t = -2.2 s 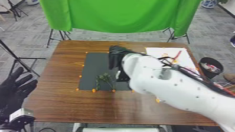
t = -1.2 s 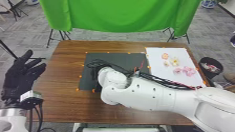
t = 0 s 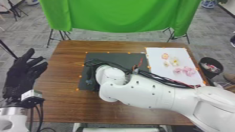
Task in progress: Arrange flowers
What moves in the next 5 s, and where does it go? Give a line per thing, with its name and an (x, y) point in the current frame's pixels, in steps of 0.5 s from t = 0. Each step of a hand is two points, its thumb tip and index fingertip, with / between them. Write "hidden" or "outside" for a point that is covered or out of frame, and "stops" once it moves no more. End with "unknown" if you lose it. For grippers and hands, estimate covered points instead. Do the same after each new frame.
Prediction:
small pink flower: (177, 71) (177, 71) hidden hidden hidden (177, 71) (177, 71) hidden hidden hidden (117, 61)
left hand: (32, 50)/(42, 58) (29, 54)/(39, 62) (31, 60)/(40, 67) (32, 66)/(42, 73) (33, 65)/(42, 72) (33, 65)/(43, 72) (34, 64)/(44, 72) (35, 64)/(44, 72) (33, 65)/(42, 73) (30, 67)/(40, 74) (30, 66)/(40, 74)
right hand: (92, 79)/(89, 79) (93, 80)/(89, 78) (124, 69)/(118, 68) (155, 58)/(147, 58) (177, 62)/(170, 61) (181, 67)/(174, 67) (180, 69)/(173, 70) (179, 71)/(175, 71) (161, 66)/(158, 67) (140, 60)/(136, 61) (118, 60)/(114, 60)

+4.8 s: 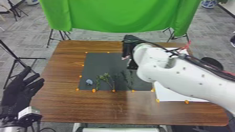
small pink flower: (126, 57) (103, 66) (97, 71) (97, 74) (97, 76) stops
left hand: (29, 68)/(39, 75) (32, 64)/(41, 72) (37, 59)/(46, 67) (40, 58)/(49, 66) (41, 60)/(49, 67) (40, 63)/(49, 71) (40, 66)/(49, 74) (43, 68)/(52, 75) (47, 68)/(55, 75) stops
right hand: (127, 56)/(123, 57) (104, 65)/(101, 65) (98, 71)/(95, 71) (100, 73)/(95, 72) (99, 70)/(91, 69) (97, 64)/(85, 64) (105, 54)/(89, 52) (161, 58)/(149, 54) (180, 64)/(172, 64) (187, 67)/(180, 68) (188, 70)/(181, 71)

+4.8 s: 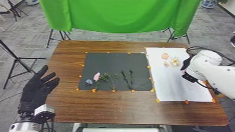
large pink flower: (189, 71) hidden hidden hidden hidden (125, 60) hidden hidden hidden hidden hidden
right hand: (188, 70)/(181, 70) (188, 71)/(181, 72) (188, 72)/(184, 72) (185, 69)/(182, 69) (159, 59)/(156, 58) (122, 63)/(119, 63) (105, 74)/(102, 73) (105, 77)/(102, 76) (105, 79)/(101, 77) stops

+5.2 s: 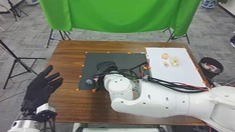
right hand: (106, 80)/(101, 78) (106, 75)/(100, 74) (110, 71)/(104, 67) (141, 57)/(137, 59) (163, 57)/(159, 58) (169, 62)/(165, 63) (169, 65)/(165, 66) (167, 66)/(163, 67) (166, 65)/(163, 66) (164, 62)/(162, 62) (150, 54)/(147, 55)

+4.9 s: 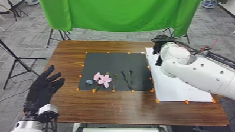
right hand: (156, 53)/(153, 54) (126, 59)/(123, 60) (116, 70)/(113, 71) (115, 73)/(112, 74) (115, 75)/(112, 75) (116, 75)/(110, 74) (121, 69)/(113, 68) (148, 57)/(138, 57) (178, 52)/(170, 53) (176, 62)/(168, 64) (176, 64)/(173, 64)

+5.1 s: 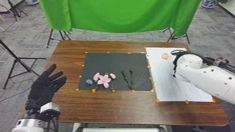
white flower with yellow centre: hidden hidden hidden (140, 60) (125, 70) (127, 71) (126, 72) stops
left hand: (55, 65)/(62, 73) (50, 66)/(58, 73) (45, 66)/(54, 74) (45, 67)/(54, 75) (47, 66)/(56, 74) (48, 66)/(57, 74) (49, 67)/(57, 74) (50, 67)/(58, 75) (51, 67)/(59, 75) (53, 66)/(61, 74) (53, 65)/(61, 73)
right hand: (177, 64)/(174, 64) (173, 61)/(170, 61) (169, 57)/(166, 58) (141, 59)/(138, 59) (126, 69)/(123, 69) (127, 70)/(124, 70) (128, 71)/(123, 70) (128, 71)/(122, 70) (135, 65)/(127, 64) (152, 51)/(144, 52) (162, 55)/(154, 57)

